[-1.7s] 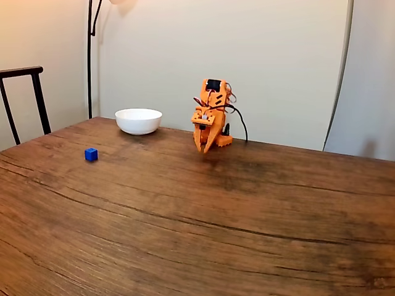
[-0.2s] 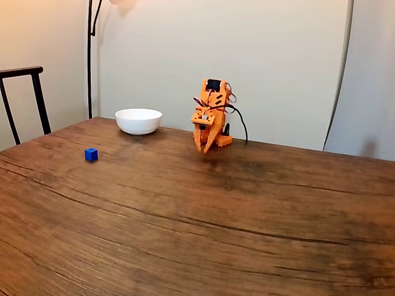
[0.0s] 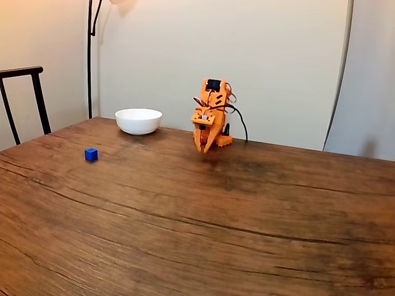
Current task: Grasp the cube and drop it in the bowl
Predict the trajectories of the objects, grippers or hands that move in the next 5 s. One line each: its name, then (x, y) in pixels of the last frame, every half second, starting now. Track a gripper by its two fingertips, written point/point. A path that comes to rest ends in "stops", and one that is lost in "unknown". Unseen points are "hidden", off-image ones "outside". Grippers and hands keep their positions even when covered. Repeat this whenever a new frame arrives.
gripper: (203, 147)/(201, 147) (203, 147)/(201, 147) (203, 147)/(201, 147) (202, 146)/(200, 146) (196, 146)/(194, 145) (181, 140)/(179, 139) (163, 131)/(162, 130) (157, 106)/(156, 106) (153, 85)/(153, 86) (125, 83)/(125, 83) (97, 87)/(98, 87)

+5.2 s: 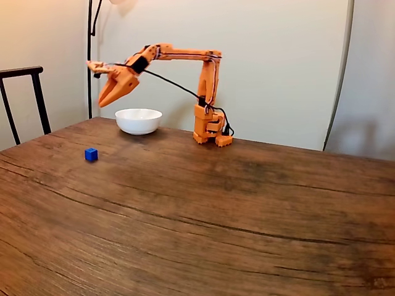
gripper: (87, 90)/(87, 91) (75, 113)/(76, 113) (76, 123)/(82, 125) (85, 140)/(93, 140) (82, 151)/(88, 149) (82, 152)/(88, 150) (82, 153)/(89, 151) (80, 159)/(85, 157) (82, 161)/(88, 159) stops

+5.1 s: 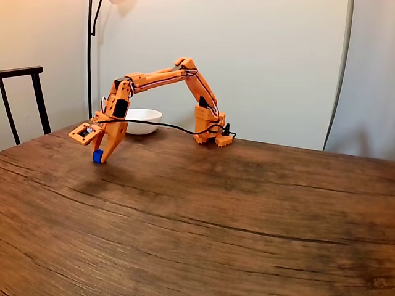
blue cube: (99, 157) (101, 141) (99, 105) (103, 87) (116, 91) (132, 101) (138, 116) hidden hidden hidden hidden
gripper: (83, 161)/(85, 160) (84, 142)/(87, 142) (84, 104)/(88, 105) (86, 80)/(90, 83) (110, 81)/(114, 83) (125, 98)/(130, 99) (125, 108)/(130, 109) (125, 104)/(138, 107) (142, 80)/(142, 80) (177, 64)/(177, 64) (203, 66)/(203, 66)

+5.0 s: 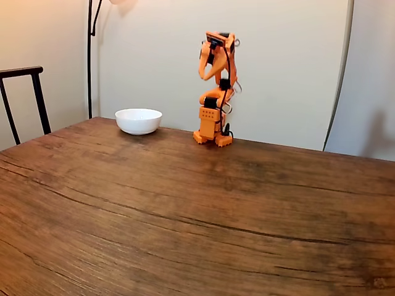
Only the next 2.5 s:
gripper: (203, 65)/(203, 65) (210, 83)/(210, 83) (203, 109)/(203, 109) (196, 140)/(196, 140) (196, 146)/(196, 146) (197, 146)/(197, 146)

